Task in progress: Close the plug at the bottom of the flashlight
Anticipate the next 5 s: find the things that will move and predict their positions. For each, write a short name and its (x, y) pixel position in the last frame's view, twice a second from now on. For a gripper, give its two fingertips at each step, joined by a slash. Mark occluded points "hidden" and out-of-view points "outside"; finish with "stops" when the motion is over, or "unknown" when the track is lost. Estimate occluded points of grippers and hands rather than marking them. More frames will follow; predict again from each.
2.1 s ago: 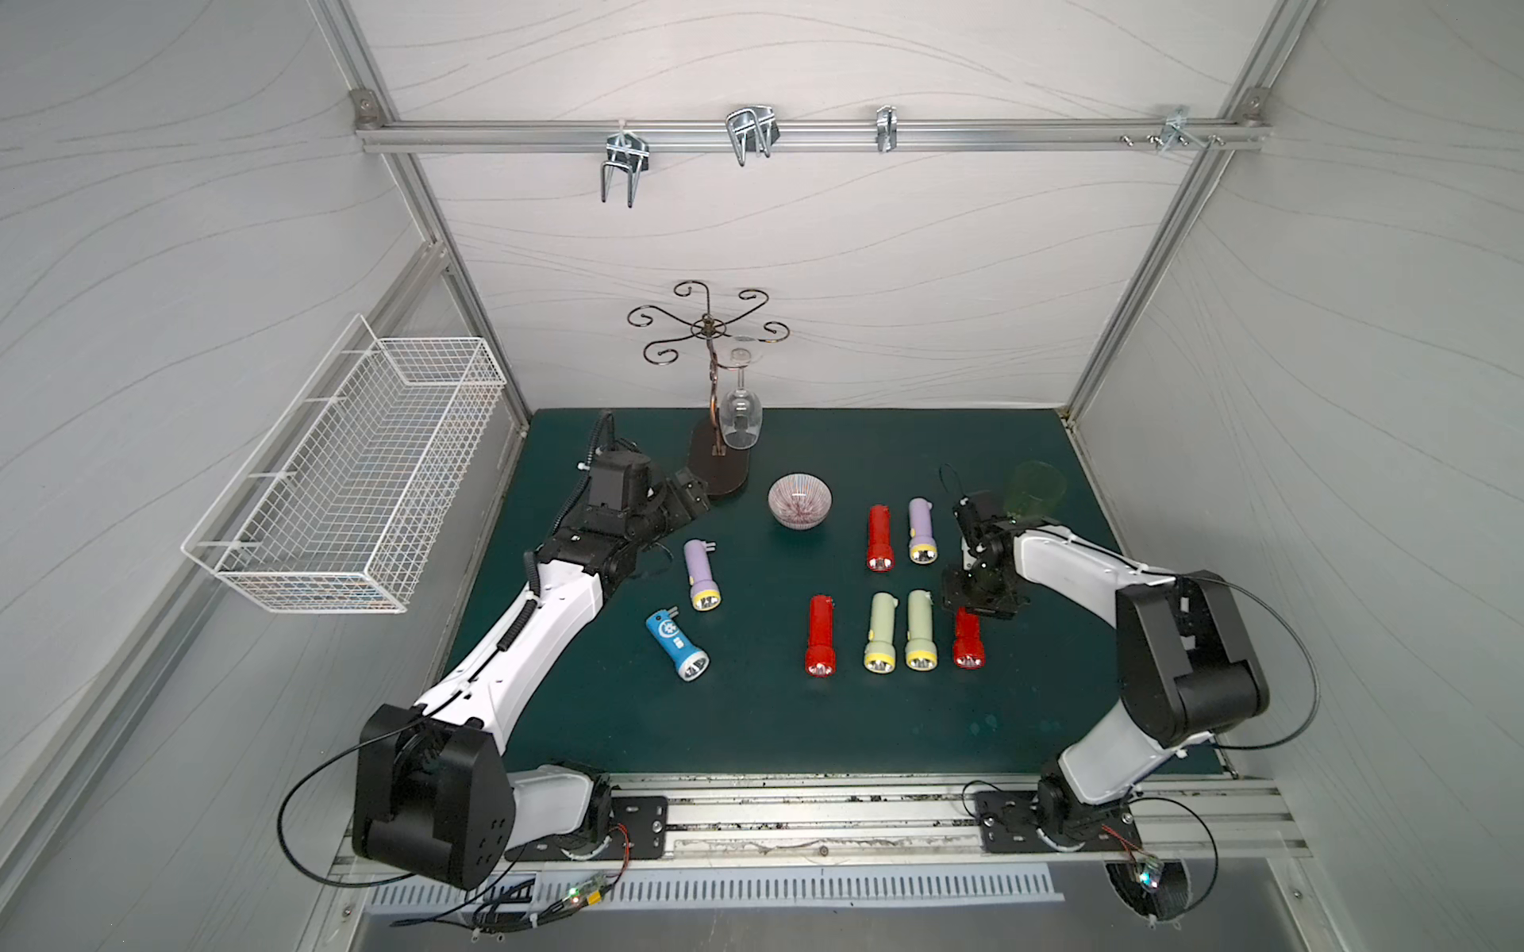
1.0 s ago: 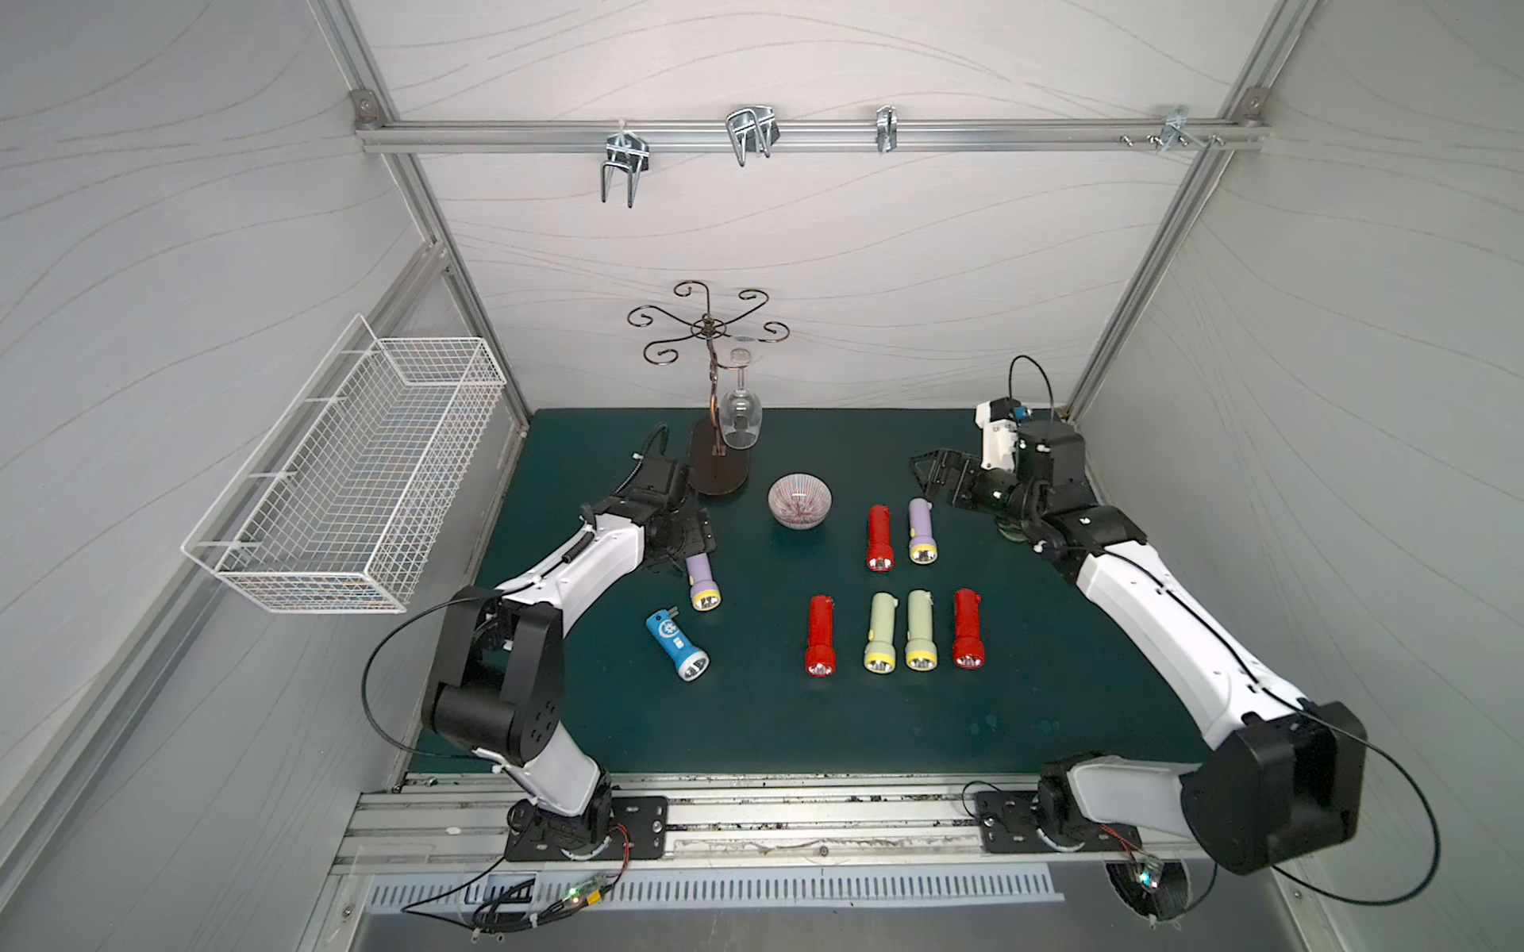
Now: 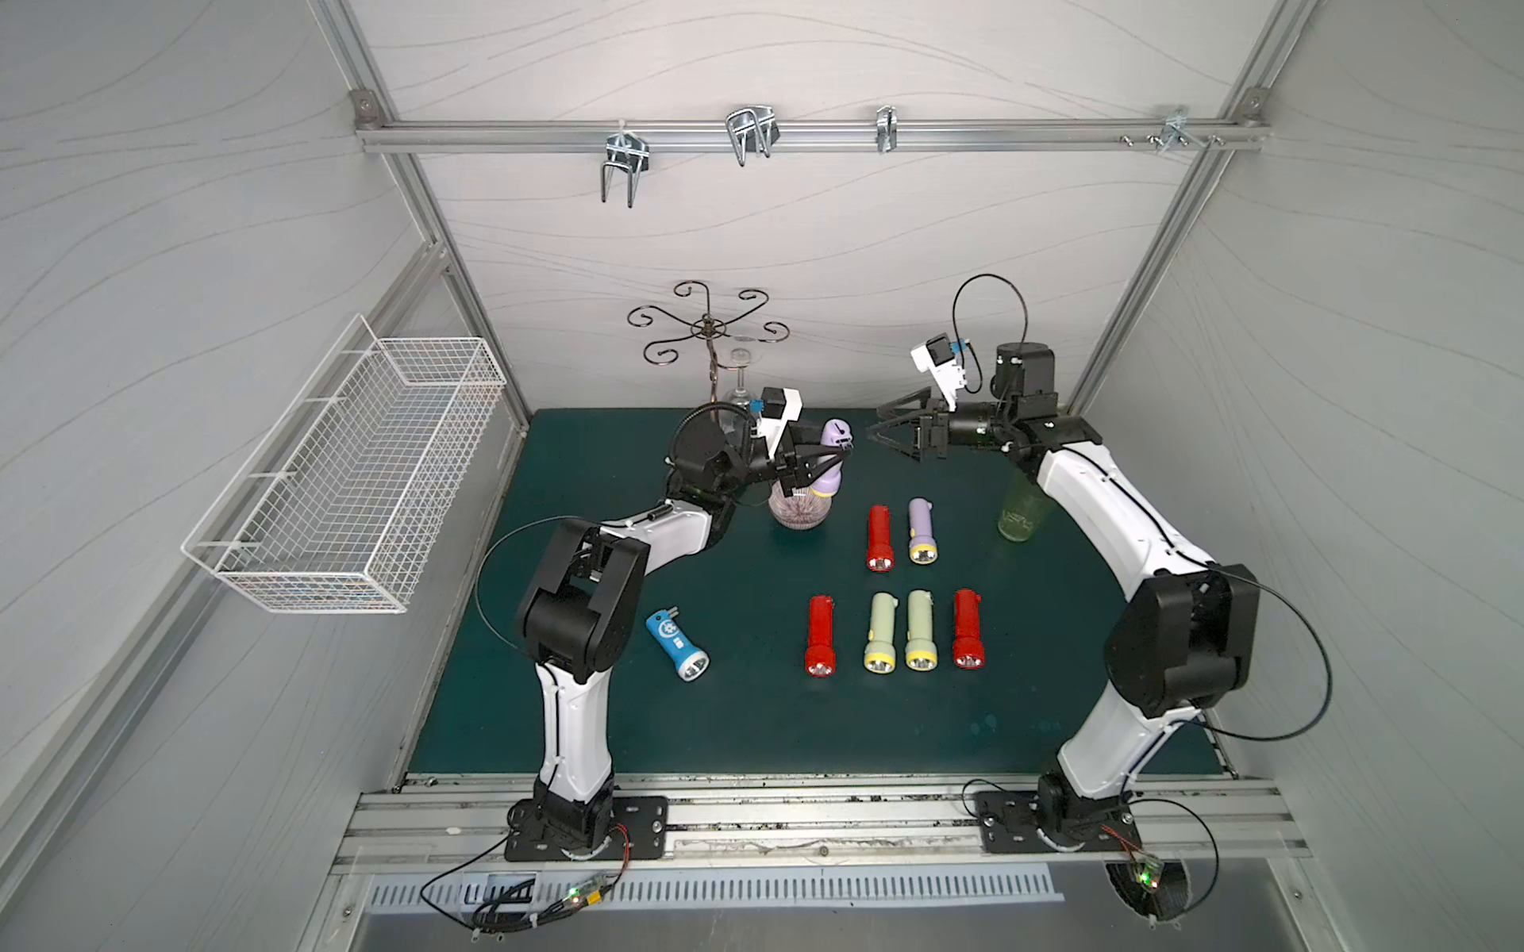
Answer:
right gripper: (869, 419)/(872, 438) (867, 424)/(867, 440) (850, 426)/(853, 440) (844, 428)/(847, 440) (843, 428)/(843, 440) (841, 428)/(843, 440) (841, 428)/(843, 440) (836, 428)/(838, 438) stops

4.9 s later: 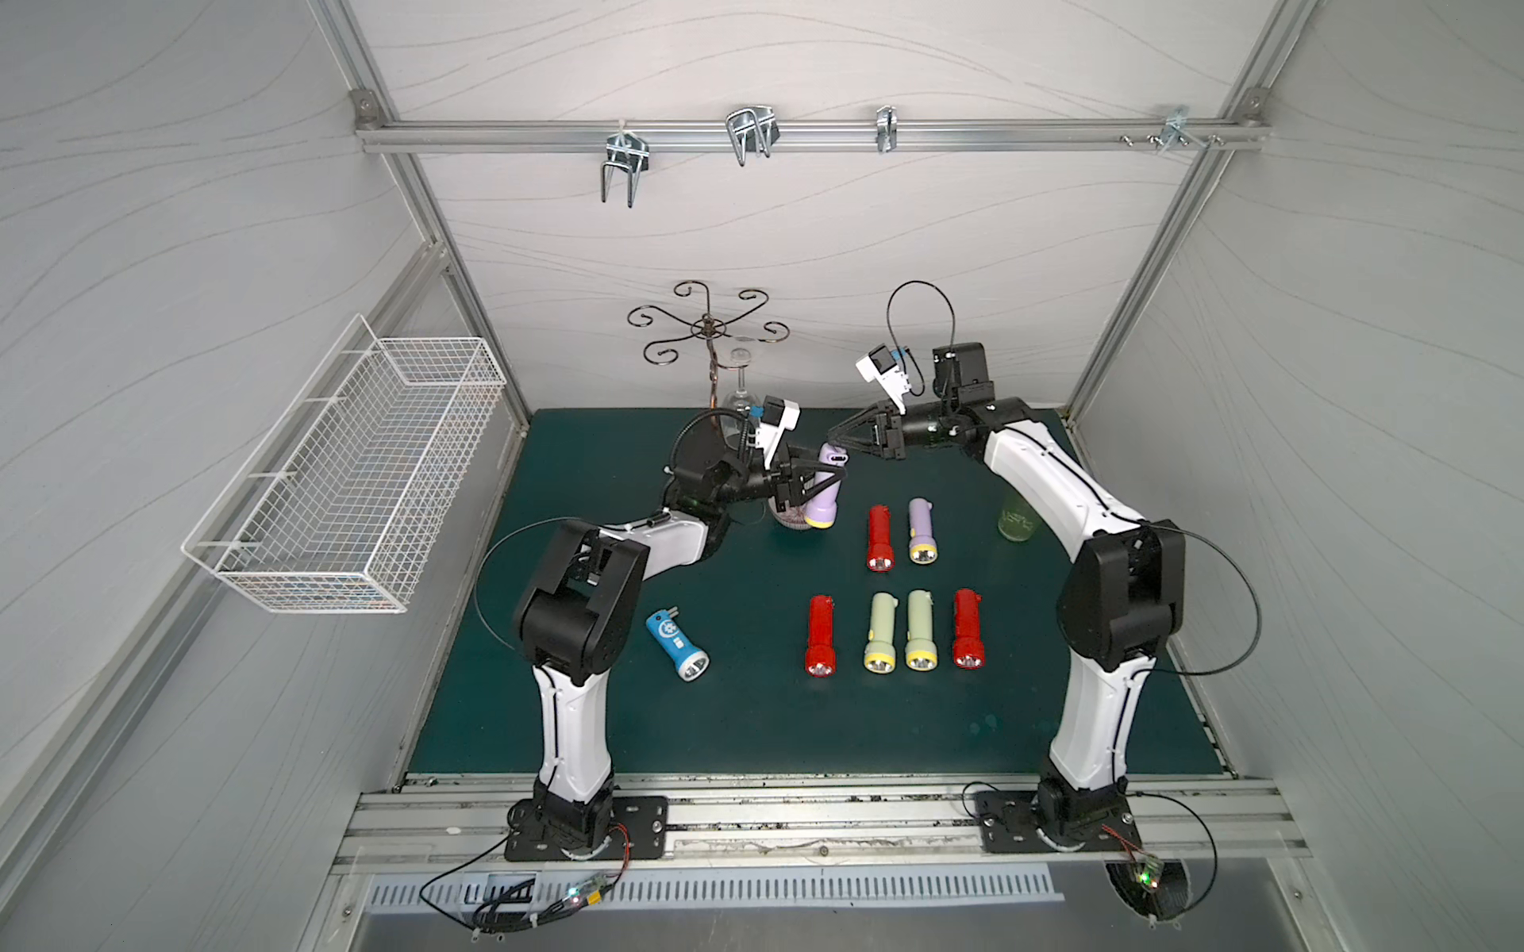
purple flashlight: (826, 486) (836, 503) (845, 521) (824, 543) (787, 596) (762, 632) stops
left gripper: (841, 478)/(833, 466) (851, 499)/(843, 486) (862, 519)/(853, 505) (841, 538)/(833, 524) (786, 588)/(799, 579) (750, 623)/(778, 617) (746, 627)/(777, 625) (748, 626)/(781, 624) (754, 601)/(792, 599) (715, 604)/(751, 582) (684, 633)/(725, 609)
right gripper: (826, 433)/(829, 443) (835, 443)/(837, 451) (843, 452)/(845, 459) (857, 478)/(860, 486) (883, 513)/(885, 521) (896, 530)/(898, 541) stops

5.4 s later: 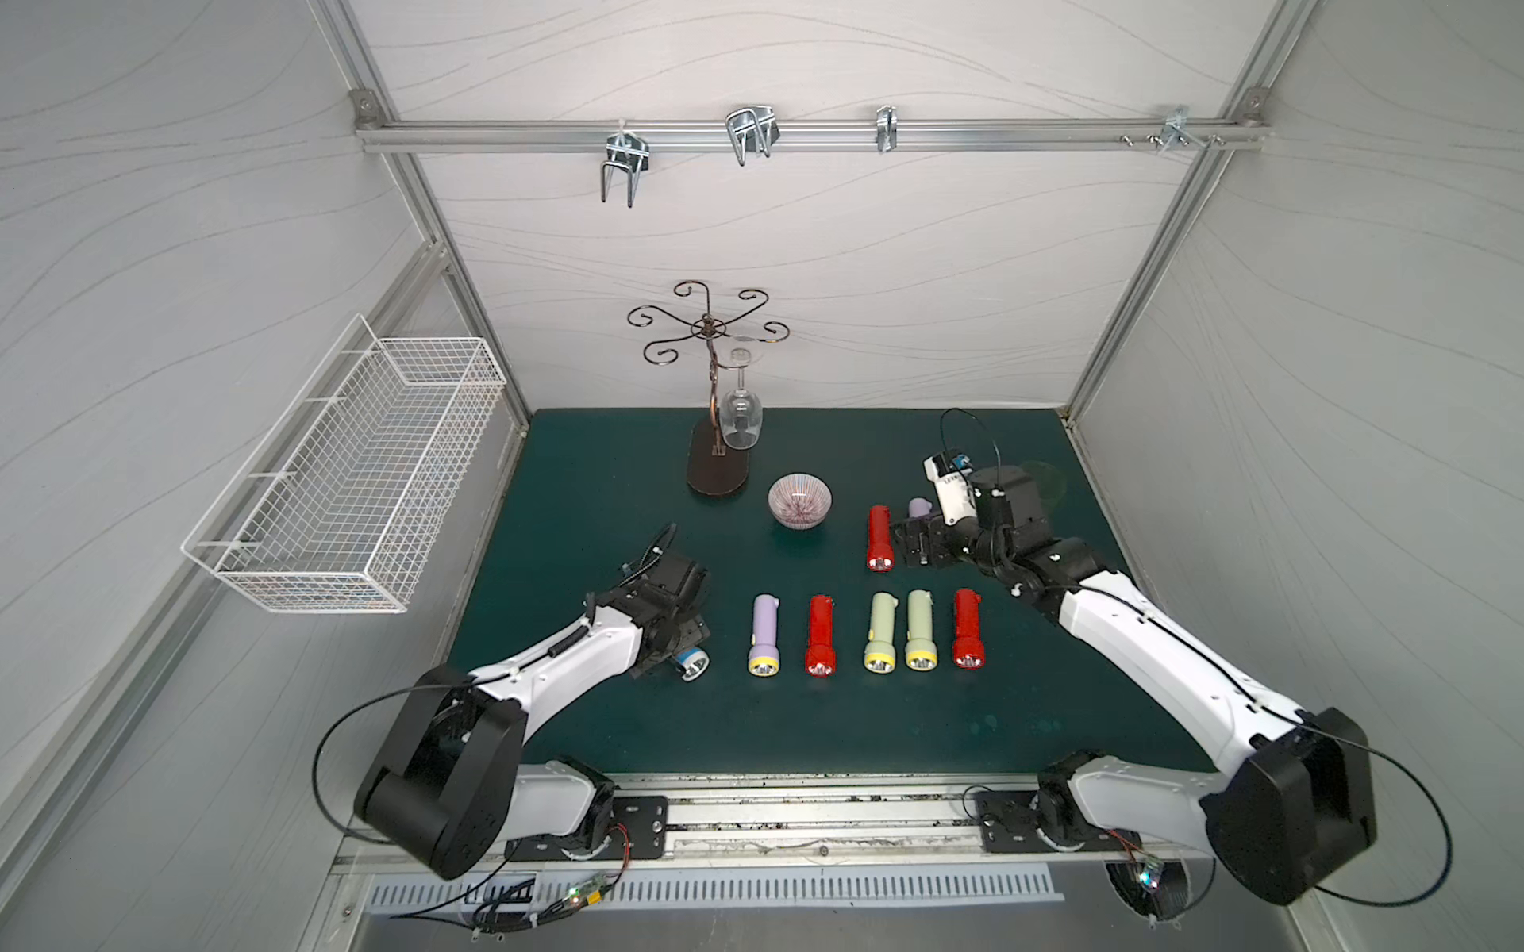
blue flashlight: (676, 645) (676, 647) (674, 634) (716, 564) (765, 491) (803, 461) (836, 436) stops
left gripper: (660, 657)/(705, 633) (659, 656)/(695, 635) (660, 639)/(693, 622) (712, 568)/(724, 551) (773, 493)/(763, 477) (814, 460)/(805, 446) (850, 431)/(841, 419) stops
right gripper: (893, 526)/(895, 538) (891, 526)/(893, 538) (889, 530)/(891, 542) (885, 509)/(887, 520) (881, 479)/(883, 488) (878, 434)/(879, 444) (872, 395)/(873, 405) (848, 393)/(849, 405) stops

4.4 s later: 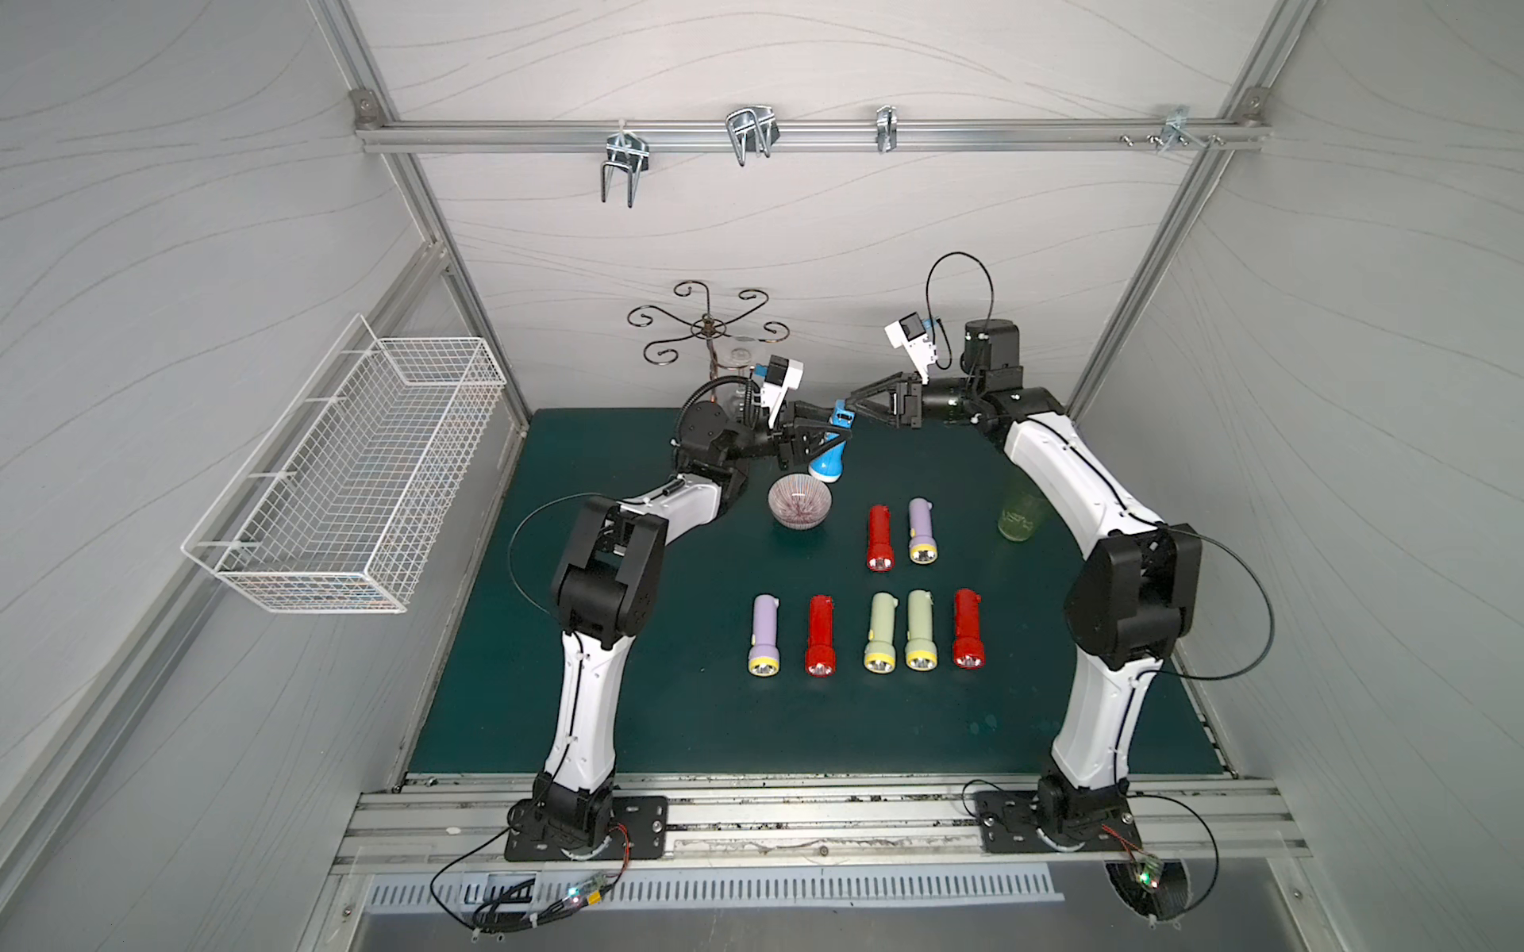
blue flashlight: (833, 443) (832, 445) (831, 448) (831, 450) (836, 457) (828, 478) (780, 532) (723, 608) (710, 629) stops
left gripper: (848, 436)/(838, 424) (847, 438)/(838, 426) (845, 441)/(838, 429) (843, 445)/(836, 433) (848, 451)/(841, 439) (842, 474)/(833, 461) (792, 533)/(787, 516) (716, 613)/(737, 603) (696, 632)/(728, 628) (698, 630)/(742, 625) (692, 601)/(724, 582)
right gripper: (845, 395)/(845, 405) (843, 398)/(844, 407) (840, 400)/(843, 410) (839, 402)/(841, 412) (845, 403)/(847, 412) (862, 422)/(864, 429) (900, 501)/(902, 511) (909, 508)/(911, 520) (915, 507)/(917, 519) (925, 520)/(929, 537) (941, 541)/(945, 565)

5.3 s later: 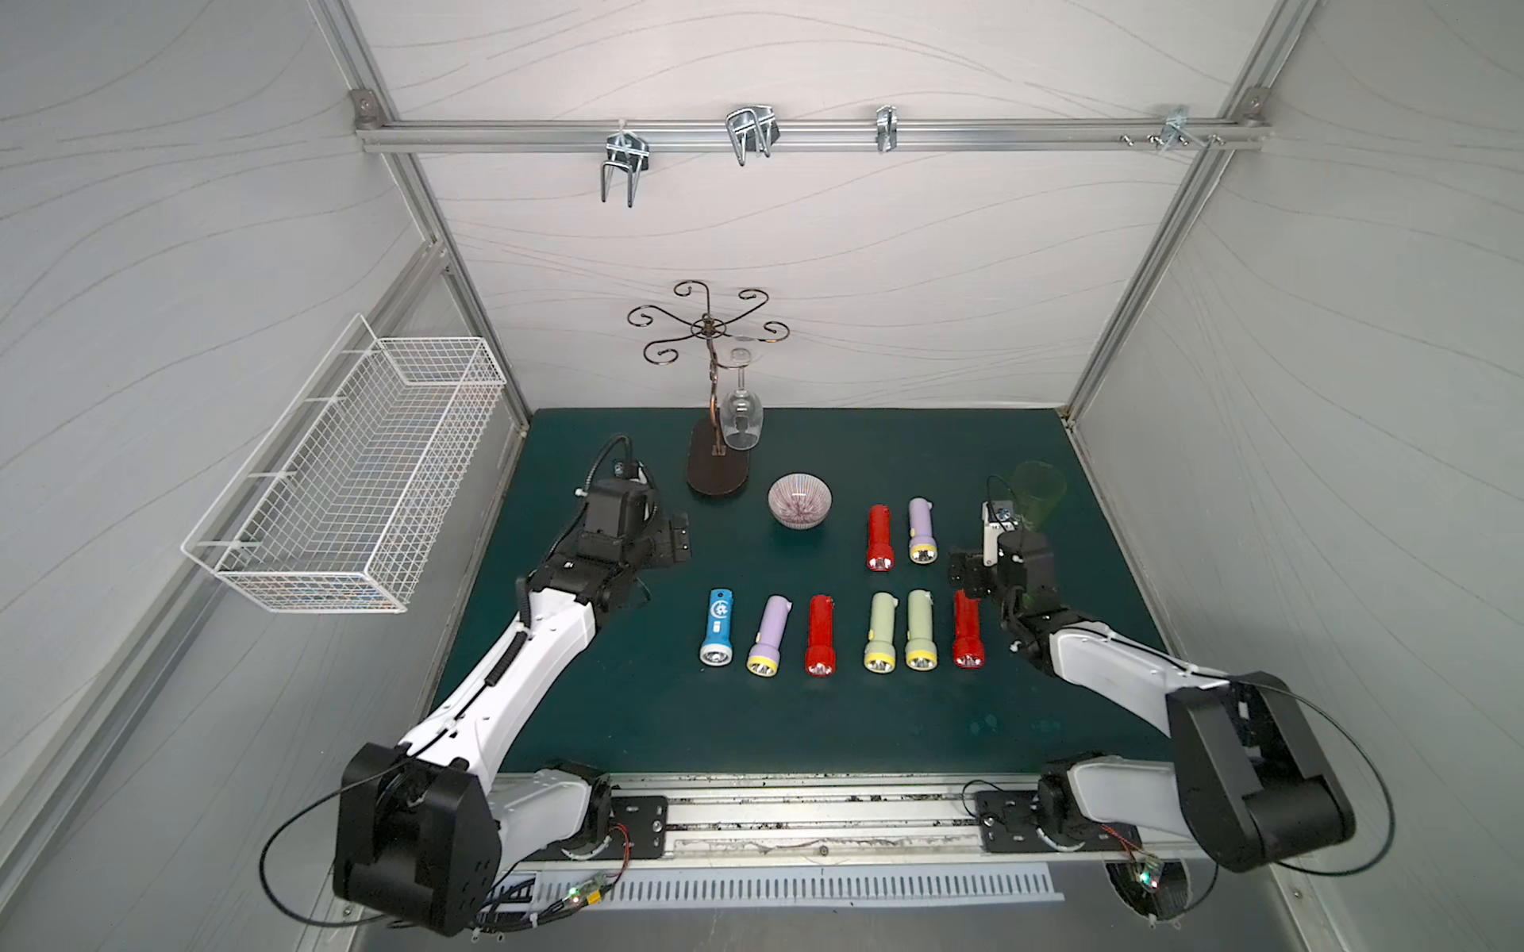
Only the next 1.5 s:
left gripper: (683, 559)/(681, 519) (650, 593)/(645, 562) stops

